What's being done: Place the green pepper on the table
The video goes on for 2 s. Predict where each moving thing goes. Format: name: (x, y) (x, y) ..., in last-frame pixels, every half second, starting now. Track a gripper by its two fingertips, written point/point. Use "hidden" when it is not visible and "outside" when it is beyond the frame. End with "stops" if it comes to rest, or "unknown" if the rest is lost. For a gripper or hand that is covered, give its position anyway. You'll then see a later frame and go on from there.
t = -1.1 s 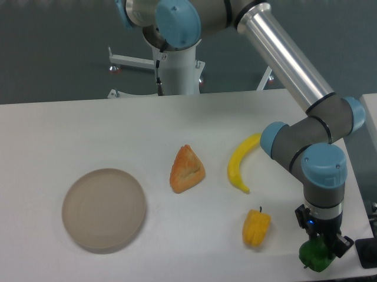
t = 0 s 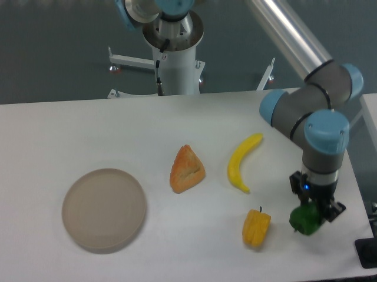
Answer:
green pepper: (306, 219) (290, 185) (273, 174) (270, 172) (274, 172)
gripper: (317, 219)/(311, 214) (300, 182)/(295, 177) (282, 172)/(277, 168) (277, 172)/(271, 167) (295, 175)/(269, 157)

